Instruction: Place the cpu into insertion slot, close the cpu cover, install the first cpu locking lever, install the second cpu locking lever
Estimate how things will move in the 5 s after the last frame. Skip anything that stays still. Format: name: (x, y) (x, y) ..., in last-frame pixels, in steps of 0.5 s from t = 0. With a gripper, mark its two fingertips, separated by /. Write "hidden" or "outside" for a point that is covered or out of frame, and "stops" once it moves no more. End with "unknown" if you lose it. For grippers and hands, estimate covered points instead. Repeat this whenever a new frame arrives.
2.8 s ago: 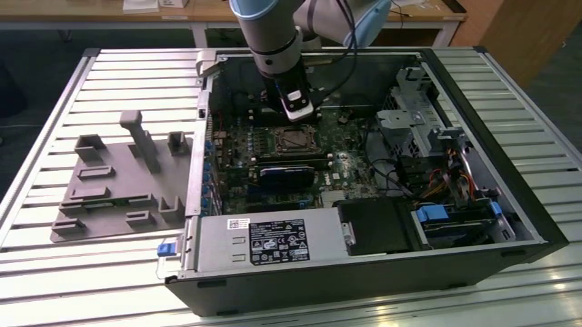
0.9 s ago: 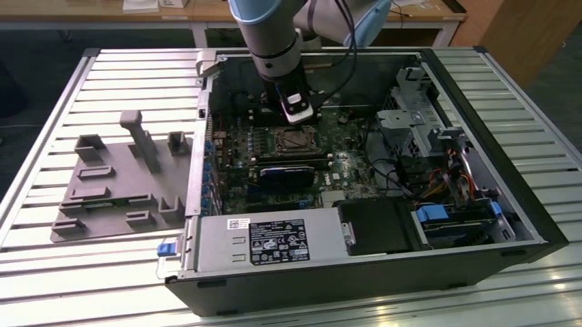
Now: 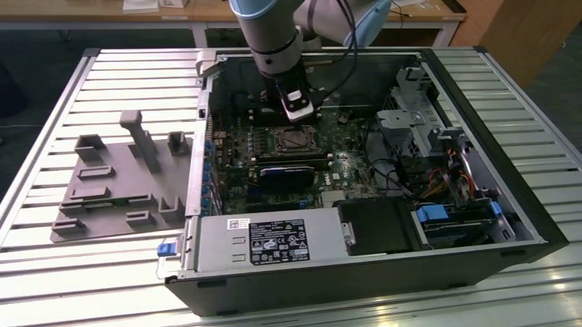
gripper: (299, 126)/(299, 126) (300, 126)/(300, 126) (300, 129)/(300, 129) (300, 129)/(300, 129) (296, 131)/(296, 131) (295, 131)/(295, 131) (296, 132)/(295, 132) (296, 135)/(296, 135) stops

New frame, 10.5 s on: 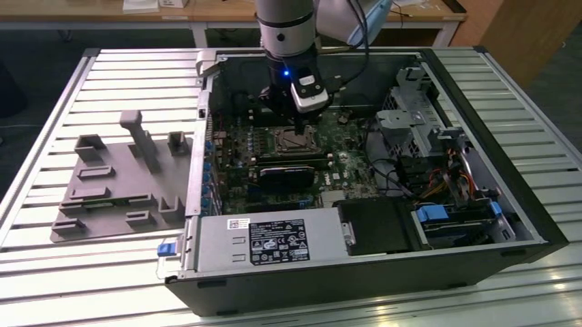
gripper: (301, 135)/(301, 135) (301, 139)/(301, 139) (302, 144)/(302, 144) (302, 148)/(302, 148) (301, 150)/(301, 150) (299, 151)/(298, 151) (296, 152)/(296, 152) (295, 153)/(295, 153) (293, 154)/(293, 154) stops

